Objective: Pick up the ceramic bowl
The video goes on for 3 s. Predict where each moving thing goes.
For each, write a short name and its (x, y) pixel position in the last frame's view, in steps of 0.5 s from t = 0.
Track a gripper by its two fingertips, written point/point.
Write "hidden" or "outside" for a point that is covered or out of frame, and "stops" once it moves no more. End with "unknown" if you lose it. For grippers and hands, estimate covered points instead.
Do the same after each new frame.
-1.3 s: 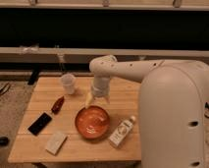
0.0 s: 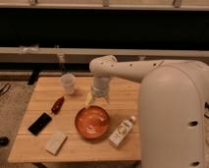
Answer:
orange ceramic bowl: (92, 122) (92, 122) (92, 122) (92, 122) (92, 122) (91, 121) (88, 119)
robot's right gripper: (87, 107)/(107, 103) (87, 107)/(107, 103) (88, 107)/(107, 102) (93, 110)/(111, 104) (95, 114)/(111, 109) (99, 114)/(106, 113) (99, 110)/(104, 109)

